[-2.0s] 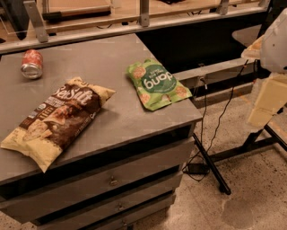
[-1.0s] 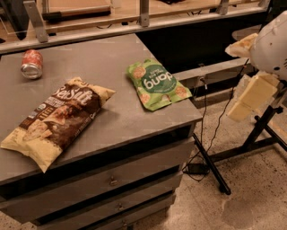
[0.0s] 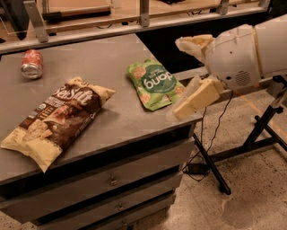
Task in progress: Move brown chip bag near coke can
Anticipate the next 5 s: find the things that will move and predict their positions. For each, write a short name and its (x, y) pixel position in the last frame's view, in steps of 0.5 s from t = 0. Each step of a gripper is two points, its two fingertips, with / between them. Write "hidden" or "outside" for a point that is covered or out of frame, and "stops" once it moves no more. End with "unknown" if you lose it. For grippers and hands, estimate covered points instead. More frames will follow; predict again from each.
robot gripper: (176, 42)/(170, 118) (173, 43)/(166, 118) (160, 44)/(153, 118) (137, 46)/(138, 113) (123, 47)/(126, 109) (111, 49)/(114, 107) (100, 51)/(105, 108) (95, 56)/(102, 111) (92, 61)/(99, 116) (90, 68)/(94, 114) (86, 81)/(88, 103)

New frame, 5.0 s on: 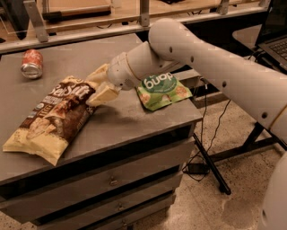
brown chip bag: (54, 118) (69, 107) (79, 98) (87, 90) (96, 82) (101, 73) (109, 64) (107, 59) (99, 55) (91, 51) (82, 48)
robot gripper: (86, 81)/(88, 103) (96, 75)/(98, 84) (105, 69)/(106, 74) (112, 62)/(113, 67) (120, 55)/(120, 60) (124, 49)/(124, 53) (128, 42)/(128, 46) (123, 35)/(123, 40) (114, 30)/(114, 35) (104, 24)/(104, 29) (95, 19)/(95, 23)

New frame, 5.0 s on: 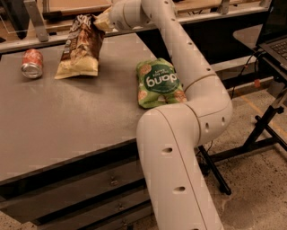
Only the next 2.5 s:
brown chip bag: (82, 48) (79, 51) (76, 54) (74, 56) stops
robot gripper: (95, 19)/(95, 23) (92, 20)/(90, 28) (90, 21)/(85, 32) (90, 19)/(83, 36) (94, 12)/(87, 36) (98, 5)/(91, 36)

